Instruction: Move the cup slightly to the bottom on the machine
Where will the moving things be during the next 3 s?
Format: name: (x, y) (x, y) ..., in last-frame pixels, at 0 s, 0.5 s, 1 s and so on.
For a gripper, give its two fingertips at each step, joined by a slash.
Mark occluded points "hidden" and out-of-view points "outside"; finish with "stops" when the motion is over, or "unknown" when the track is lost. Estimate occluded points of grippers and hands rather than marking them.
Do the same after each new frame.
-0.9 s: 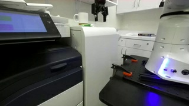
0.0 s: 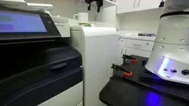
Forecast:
white mug with cork base: (82, 19) (82, 19) (82, 19) (81, 18) (83, 18) (89, 17) (94, 18)
gripper: (98, 12)/(89, 10) (92, 9)/(82, 6) (90, 16)/(82, 15) (88, 19)/(84, 19) (88, 19)/(87, 19) (96, 18)/(95, 18) (101, 19)/(100, 19)

